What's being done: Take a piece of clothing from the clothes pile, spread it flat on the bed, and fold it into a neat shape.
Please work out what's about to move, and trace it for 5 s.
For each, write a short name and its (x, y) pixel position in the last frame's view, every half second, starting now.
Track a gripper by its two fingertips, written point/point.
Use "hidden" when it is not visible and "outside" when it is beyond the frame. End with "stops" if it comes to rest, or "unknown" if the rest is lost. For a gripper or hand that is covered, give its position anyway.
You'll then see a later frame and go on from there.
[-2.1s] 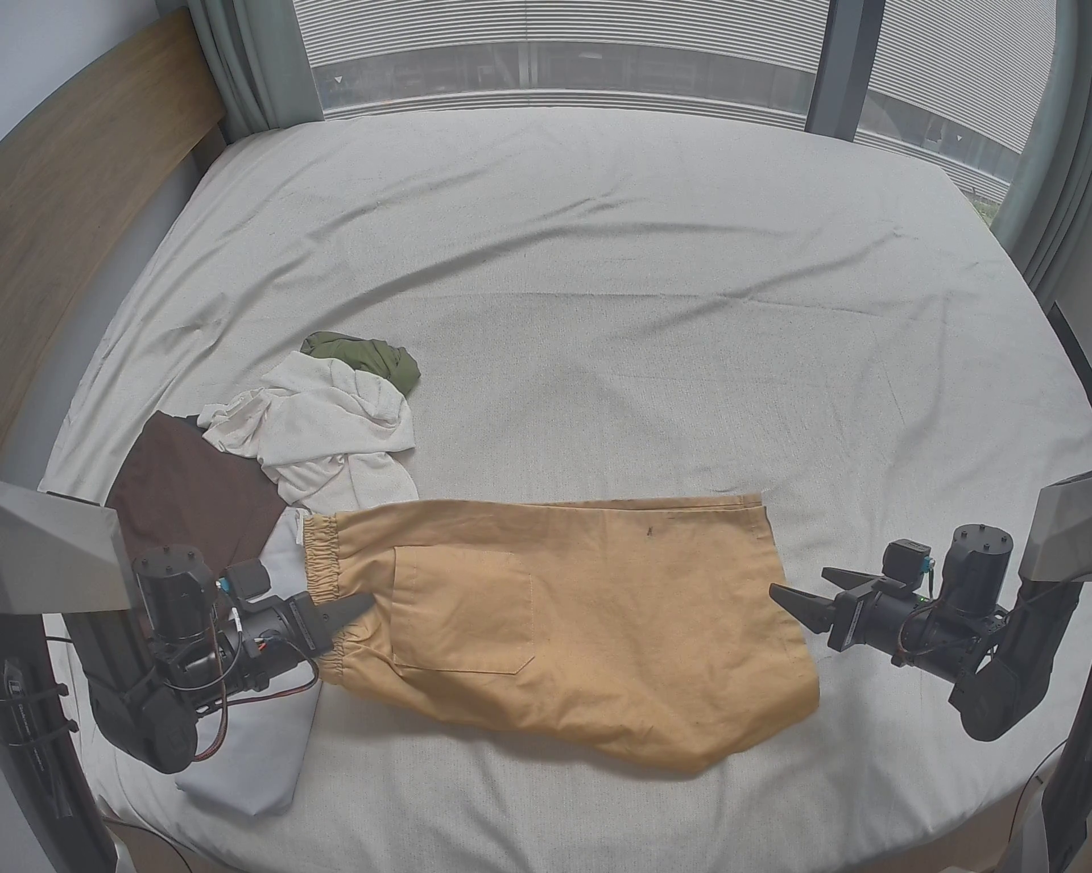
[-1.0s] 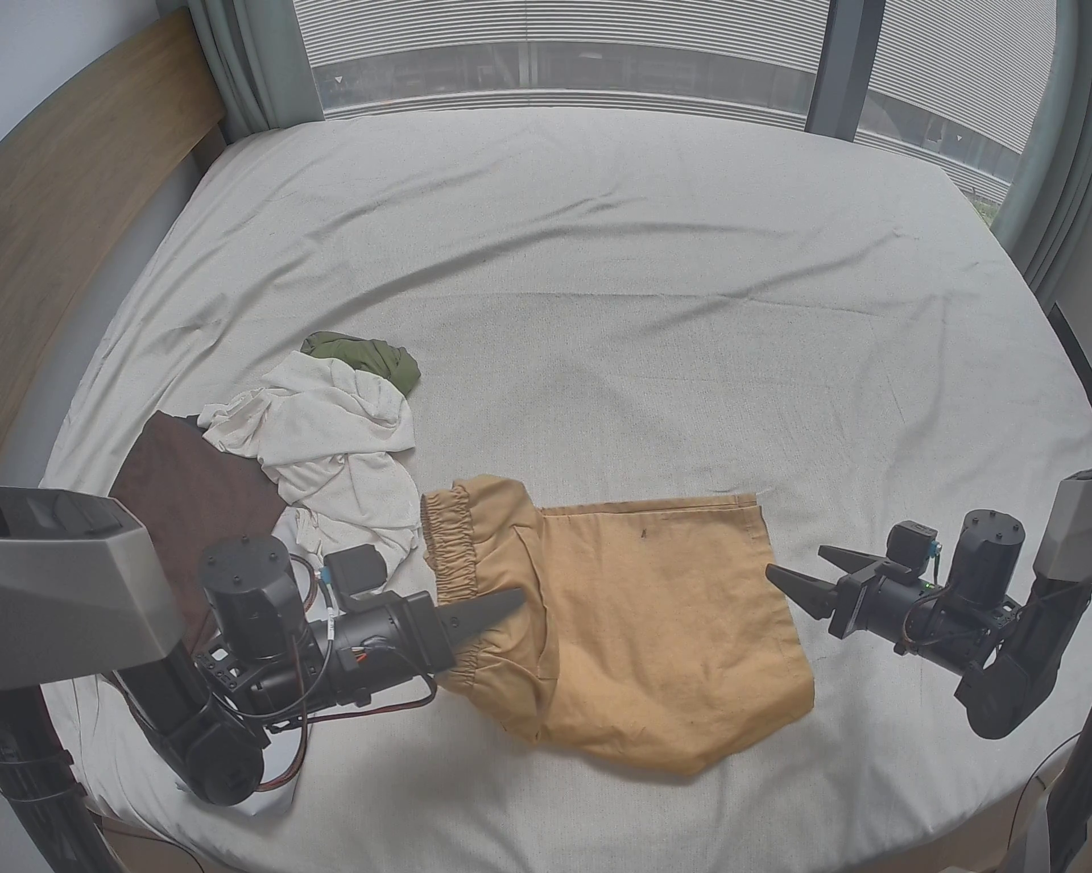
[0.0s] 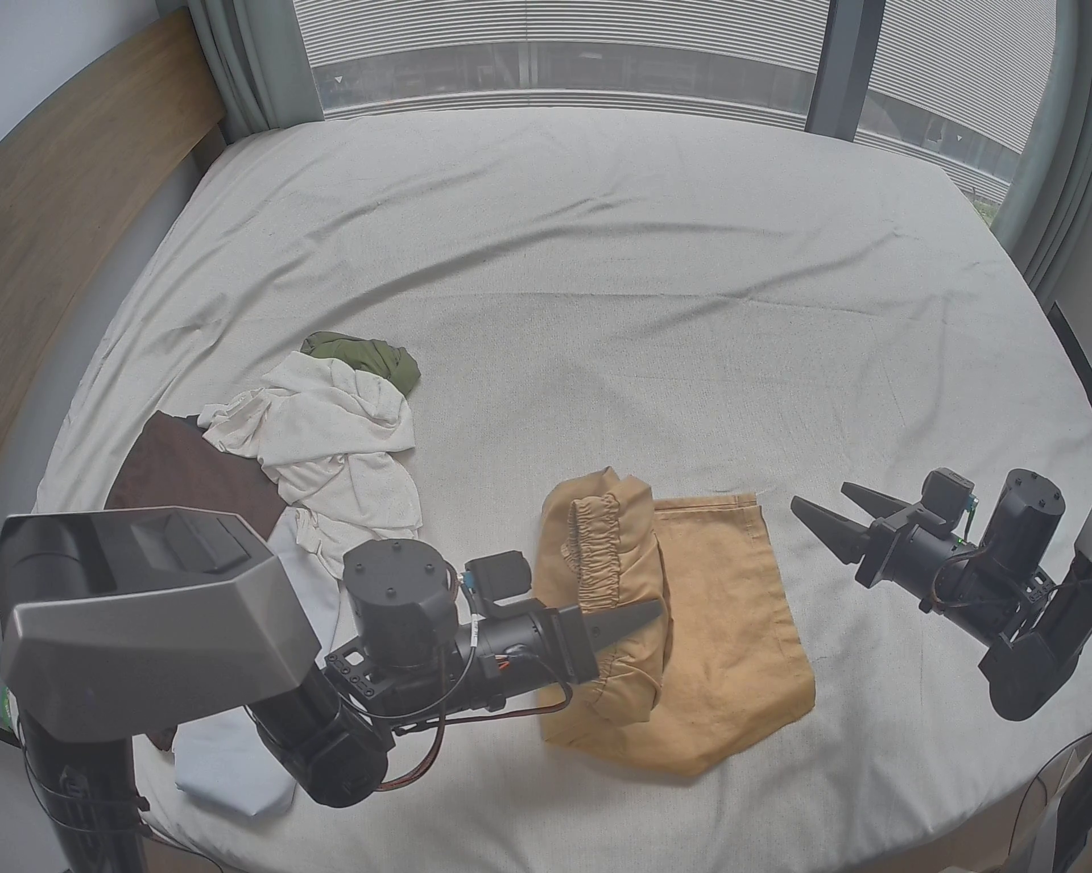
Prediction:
robot's left gripper: (653, 607)/(661, 606) (684, 598)/(692, 596) (705, 604)/(713, 602) (718, 619)/(726, 618) (687, 623)/(754, 612) (650, 599)/(722, 589) (541, 567)/(608, 555) (440, 538)/(498, 545) (377, 554)/(437, 580) (364, 604)/(429, 671) (363, 634)/(426, 700)
robot's right gripper: (798, 496)/(847, 482) (799, 492)/(848, 478) (802, 487)/(851, 475) (801, 488)/(850, 475) (802, 487)/(851, 475) (802, 494)/(851, 481) (800, 510)/(849, 496) (792, 535)/(842, 520) (790, 553)/(840, 537) (798, 586)/(849, 568) (791, 653)/(844, 631)

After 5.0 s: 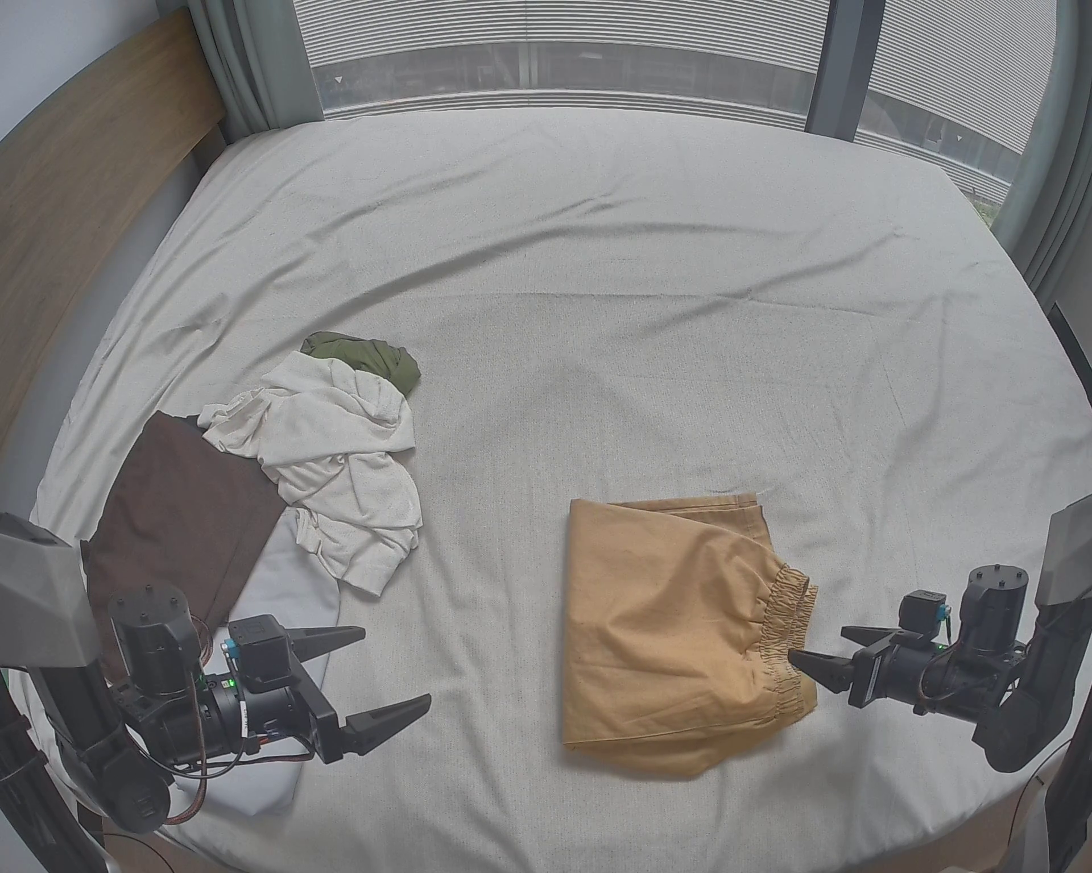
tan shorts: (682, 636) (682, 636) (682, 636) (682, 636) (681, 636) (681, 628) (676, 616) (676, 578) (671, 523) (658, 462) (645, 407)
robot's right gripper: (791, 653)/(844, 631) (761, 699)/(808, 681) (743, 706)/(786, 691) (725, 695)/(767, 685) (726, 695)/(756, 688) (733, 694)/(740, 692) (727, 649)/(733, 645) (733, 565)/(738, 561) (719, 480)/(723, 478) (707, 408)/(712, 408) (685, 356)/(691, 357)

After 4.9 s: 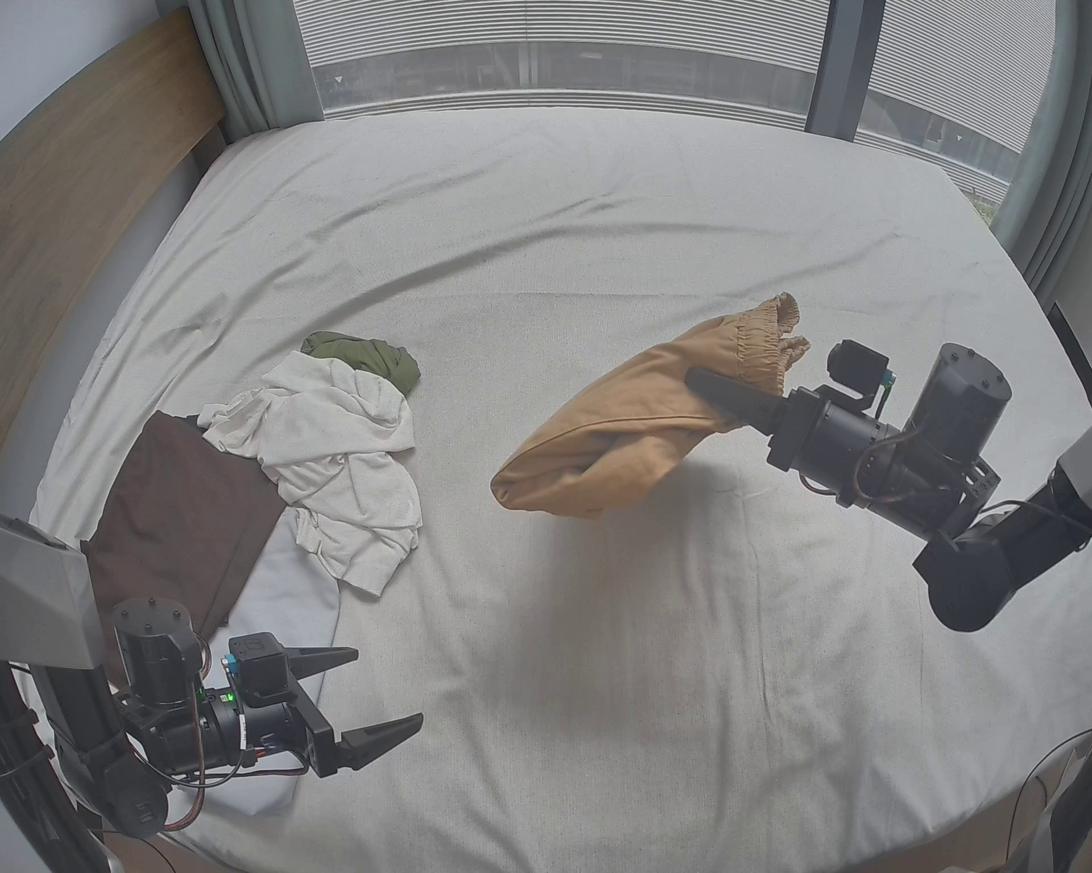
tan shorts: (647, 416) (636, 370) (622, 319) (612, 355) (609, 402) (616, 414) (620, 421) stops
robot's left gripper: (357, 654)/(418, 719) (357, 655)/(418, 719) (357, 656)/(418, 720) (357, 656)/(418, 720) (357, 655)/(418, 719) (352, 652)/(413, 715) (347, 649)/(408, 711) (344, 635)/(403, 702) (352, 599)/(411, 694) (293, 594)/(351, 708) (209, 714)/(254, 843)
robot's right gripper: (690, 365)/(696, 366) (673, 317)/(679, 320) (650, 263)/(656, 267) (640, 312)/(646, 315) (639, 427)/(646, 427) (648, 465)/(655, 465) (638, 483)/(685, 479) (692, 508)/(741, 496) (776, 522)/(822, 492) (861, 529)/(894, 482) (929, 546)/(951, 487)

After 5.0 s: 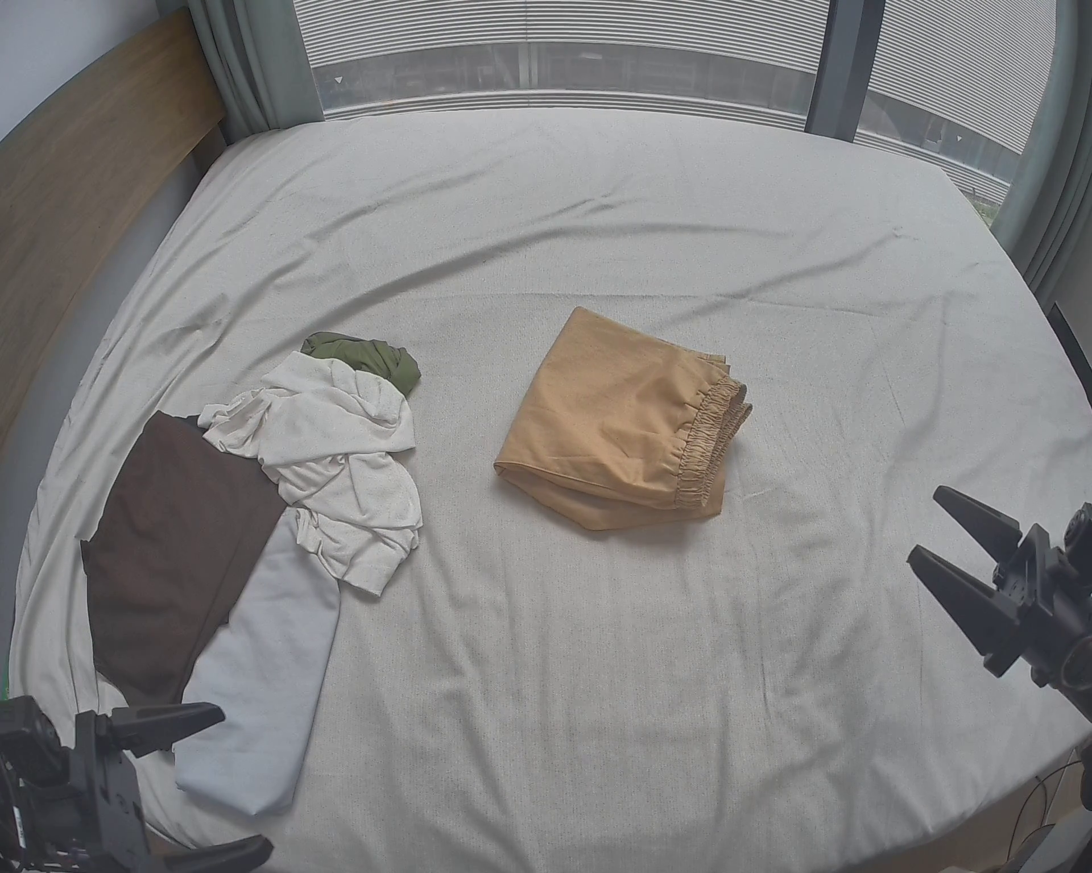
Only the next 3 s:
robot's left gripper: (209, 714)/(254, 843) (122, 698)/(169, 828) (94, 713)/(151, 820) (58, 720)/(134, 777) (51, 730)/(130, 774) stops
robot's right gripper: (929, 546)/(951, 487) (1022, 595)/(1036, 531) (1022, 737)/(1056, 671) (1045, 712)/outside (1042, 716)/(1090, 685) (1036, 722)/(1091, 681) (1027, 732)/(1084, 691)

